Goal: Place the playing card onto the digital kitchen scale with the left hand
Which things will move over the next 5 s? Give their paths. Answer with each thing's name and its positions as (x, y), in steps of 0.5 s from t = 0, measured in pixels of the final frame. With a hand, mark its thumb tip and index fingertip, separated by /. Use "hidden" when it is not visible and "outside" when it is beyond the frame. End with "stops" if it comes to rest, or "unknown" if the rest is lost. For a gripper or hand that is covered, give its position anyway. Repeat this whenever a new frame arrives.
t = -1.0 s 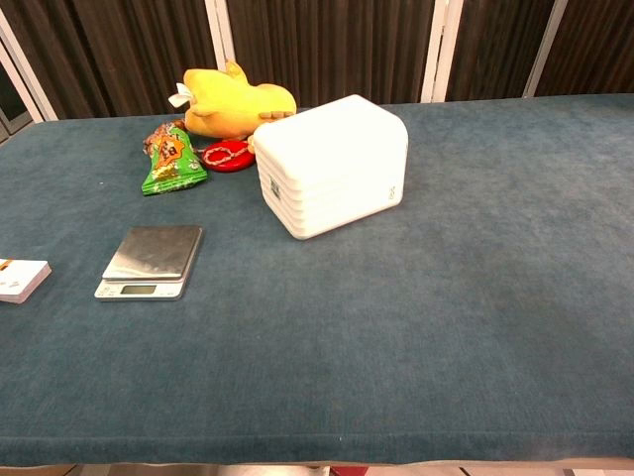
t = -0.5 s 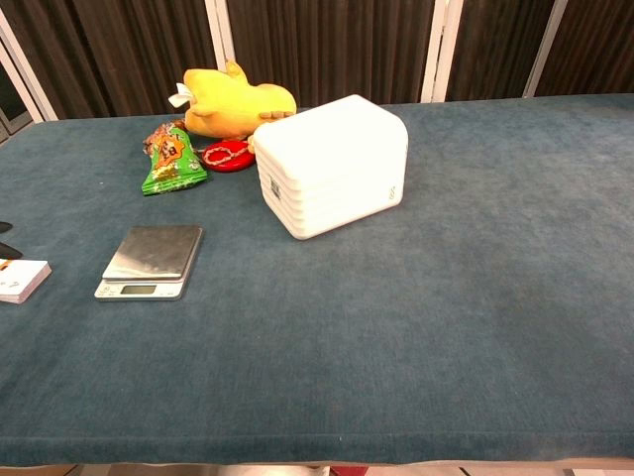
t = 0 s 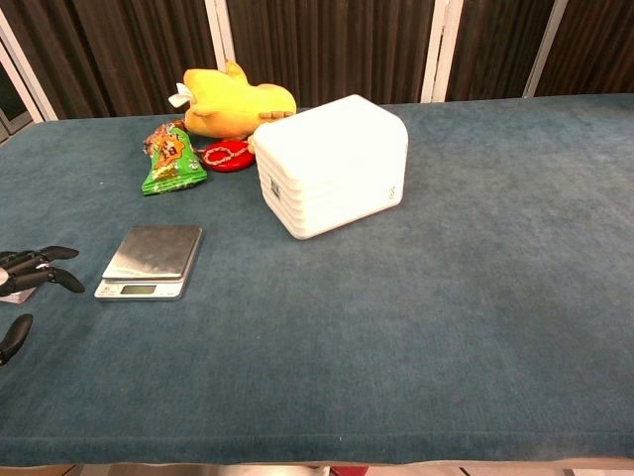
left robot hand: (29, 315)/(83, 291) (43, 314)/(96, 286) (52, 319)/(103, 292) (54, 319)/(105, 291) (55, 320)/(107, 290) (56, 324)/(109, 292) (48, 287)/(88, 219) (0, 299)/(30, 234) (0, 307)/(28, 251) (0, 302)/(26, 265) (0, 293)/(18, 252)

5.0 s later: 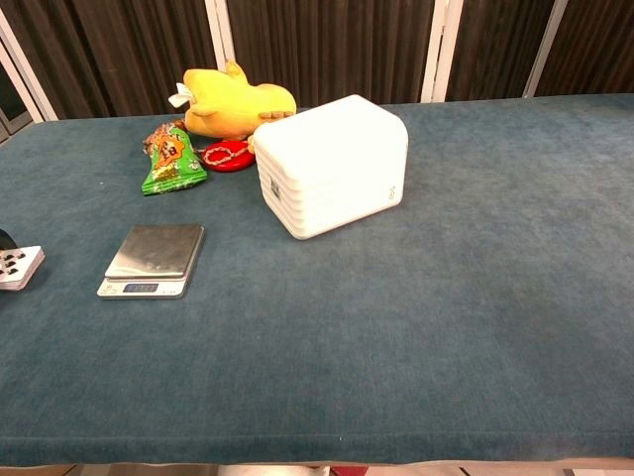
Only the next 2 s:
banded deck of playing cards: (3, 269) (69, 234) (128, 236) (154, 248) (157, 250)
left robot hand: (0, 293)/(18, 252) (61, 257)/(82, 215) (116, 257)/(141, 215) (137, 265)/(165, 217) (124, 250)/(154, 181)

